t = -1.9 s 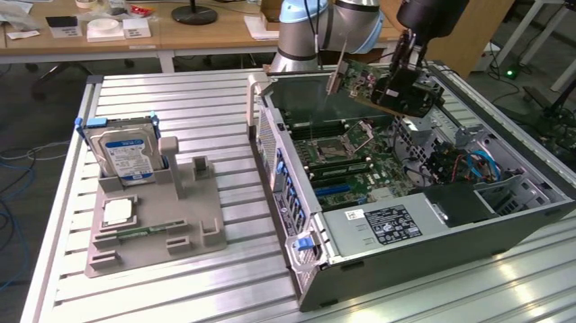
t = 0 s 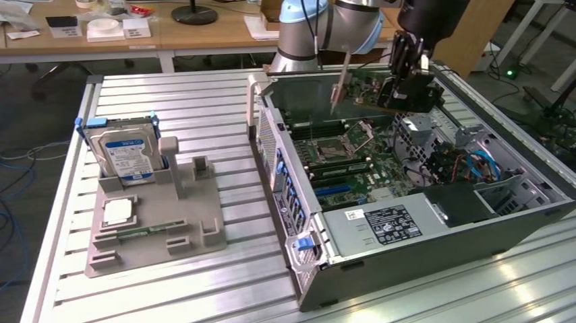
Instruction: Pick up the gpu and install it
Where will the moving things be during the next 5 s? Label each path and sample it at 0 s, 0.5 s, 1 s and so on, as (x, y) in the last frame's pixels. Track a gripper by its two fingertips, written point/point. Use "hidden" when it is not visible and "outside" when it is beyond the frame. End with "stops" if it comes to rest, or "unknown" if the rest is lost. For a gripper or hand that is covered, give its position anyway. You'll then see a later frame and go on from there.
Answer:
black robot gripper: (383, 105)/(386, 100) (383, 106)/(385, 100) (384, 106)/(385, 101) (384, 107)/(385, 102) (384, 108)/(385, 102) (384, 108)/(385, 102) (384, 108)/(385, 102) (384, 108)/(385, 103) (384, 109)/(384, 104) (381, 111)/(381, 106) (378, 113)/(378, 108)

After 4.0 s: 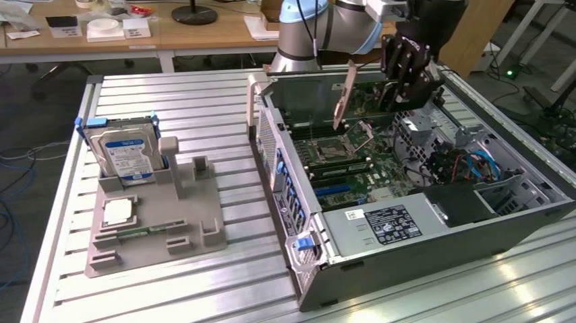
green graphics card: (390, 95) (386, 97) (383, 99) (380, 100) (378, 102) (376, 103) (374, 105) (373, 106) (372, 107) (371, 108) (370, 111)
black robot gripper: (384, 109)/(384, 104) (381, 111)/(381, 106) (378, 113)/(378, 108) (375, 115)/(375, 109) (373, 116)/(373, 111) (371, 117)/(371, 112) (370, 118)/(370, 113) (368, 119)/(368, 114) (368, 120)/(368, 115) stops

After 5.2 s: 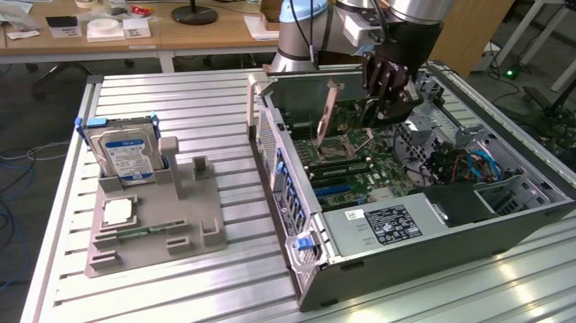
green graphics card: (370, 112) (369, 115) (367, 119) (365, 122) (364, 125) (362, 128) (360, 131) (358, 134) (355, 137) (353, 141) (351, 144)
black robot gripper: (365, 126)/(365, 120) (364, 128)/(364, 123) (363, 131)/(363, 126) (361, 134)/(361, 129) (360, 137)/(360, 131) (358, 140)/(358, 134) (357, 142)/(357, 137) (354, 146)/(354, 140) (351, 148)/(351, 143) (349, 151)/(349, 146) (348, 154)/(348, 148)

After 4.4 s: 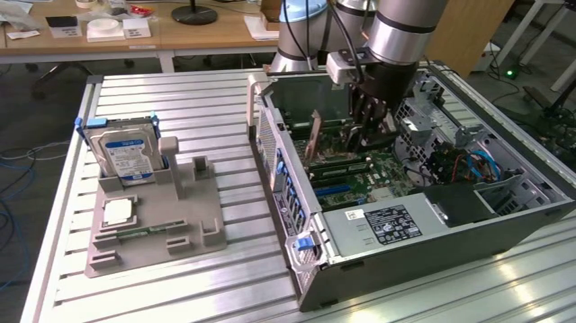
green graphics card: (353, 140) (352, 143) (351, 146) (349, 149) (348, 152) (347, 155) (344, 159) (342, 163) (341, 166) stops
black robot gripper: (349, 151)/(349, 145) (348, 153)/(348, 148) (348, 156)/(348, 151) (347, 159)/(347, 153) (345, 162)/(345, 157) (344, 165)/(344, 160) (342, 168)/(342, 163) (339, 172)/(339, 167) (338, 175)/(338, 169) stops

